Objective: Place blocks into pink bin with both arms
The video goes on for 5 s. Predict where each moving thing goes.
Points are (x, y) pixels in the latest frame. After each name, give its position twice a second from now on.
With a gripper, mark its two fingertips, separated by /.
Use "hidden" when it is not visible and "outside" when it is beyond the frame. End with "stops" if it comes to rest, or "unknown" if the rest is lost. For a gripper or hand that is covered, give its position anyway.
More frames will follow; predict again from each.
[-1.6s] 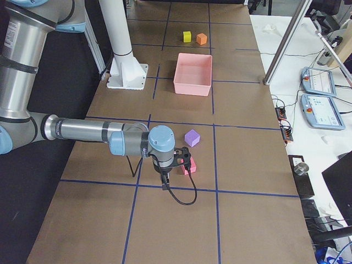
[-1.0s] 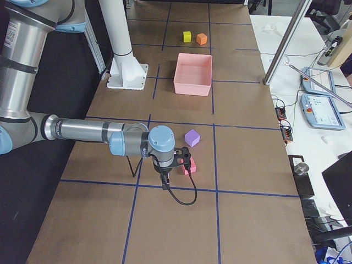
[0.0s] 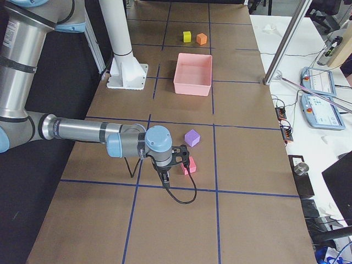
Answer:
red block: (189, 166) (188, 166) (188, 166) (188, 166) (188, 166) (188, 166) (191, 159) (194, 146) (194, 101) (187, 76) (186, 70)
robot's left gripper: outside outside outside outside outside outside outside outside outside outside (191, 10)/(191, 13)
robot's right gripper: (163, 165)/(166, 184) (166, 161)/(170, 179) (175, 156)/(182, 172) (183, 157)/(191, 171) (184, 155)/(191, 169) (183, 157)/(190, 171) (186, 164)/(191, 174) (192, 142)/(198, 150) (191, 96)/(195, 104) (184, 69)/(186, 77) (185, 67)/(185, 74)

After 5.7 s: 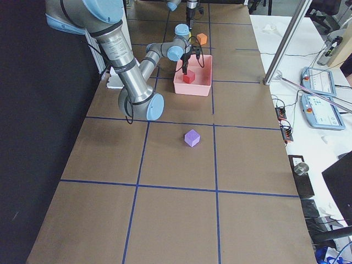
purple block: (192, 138) (192, 138) (192, 138) (192, 138) (192, 138) (192, 138) (192, 138) (192, 138) (192, 138) (192, 137) (192, 121)
yellow block: (187, 37) (187, 37) (187, 37) (189, 37) (194, 42) (193, 52) (192, 63) (191, 66) (189, 66) (189, 67) hidden
robot's left gripper: (187, 27)/(189, 32) (186, 31)/(188, 36) (186, 33)/(187, 38) (187, 35)/(188, 38) (194, 39)/(196, 40) (194, 50)/(197, 52) (190, 62)/(192, 64) (187, 63)/(190, 68) (187, 63)/(190, 68) (187, 62)/(190, 67) (188, 56)/(192, 60)
robot's right gripper: (187, 64)/(186, 74) (190, 59)/(188, 69) (193, 65)/(191, 77) (197, 88)/(196, 100) (198, 110)/(199, 123) (196, 123)/(200, 136) (196, 127)/(204, 139) (193, 123)/(202, 134) (188, 126)/(200, 135) (188, 129)/(200, 137) (187, 134)/(197, 142)

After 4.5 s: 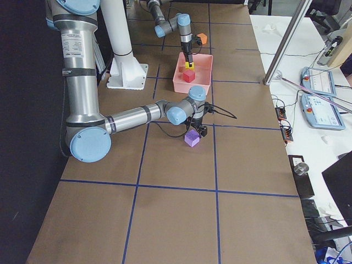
purple block: (192, 138) (192, 122) (192, 105) (192, 89) (192, 79) (195, 79) (198, 80) stops
robot's left gripper: (187, 62)/(190, 67) (188, 57)/(191, 60) (194, 41)/(197, 43) (197, 35)/(198, 38) (200, 25)/(199, 29) (200, 21)/(198, 26) (202, 22)/(199, 28) (201, 26)/(203, 32) (200, 30)/(206, 34) (199, 33)/(206, 37) (197, 36)/(203, 40)
robot's right gripper: (188, 129)/(200, 137) (187, 134)/(197, 141) (187, 130)/(195, 136) (190, 88)/(194, 95) (190, 67)/(190, 74) (194, 69)/(194, 75) (196, 68)/(194, 77) (194, 67)/(192, 77) stops

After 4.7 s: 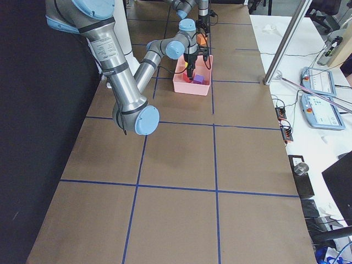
orange block: (201, 39) (202, 39) (203, 38) (204, 38) (202, 51) (200, 63) (201, 65) (201, 71) stops
robot's left gripper: (199, 34)/(205, 38) (197, 36)/(203, 40) (198, 37)/(202, 39) (202, 37)/(206, 38) (197, 52)/(200, 53) (197, 62)/(200, 63) (198, 62)/(202, 64) (197, 55)/(201, 57) (194, 40)/(196, 41) (193, 28)/(192, 31) (195, 9)/(193, 13)
robot's right gripper: (193, 69)/(191, 80) (195, 69)/(192, 80) (195, 68)/(192, 79) (193, 70)/(191, 81) (193, 73)/(191, 84) (193, 75)/(191, 85) (193, 77)/(191, 87) (192, 76)/(190, 87) (186, 81)/(184, 92) (186, 91)/(185, 104) (186, 115)/(187, 131)

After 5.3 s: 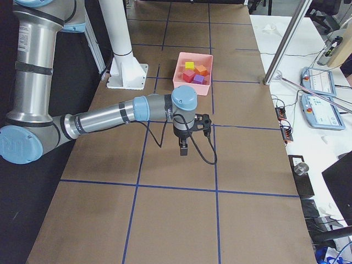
robot's left gripper: outside/(192, 4) outside outside outside outside stops
robot's right gripper: (182, 135)/(183, 153) (172, 153)/(173, 172) (168, 157)/(170, 176) stops

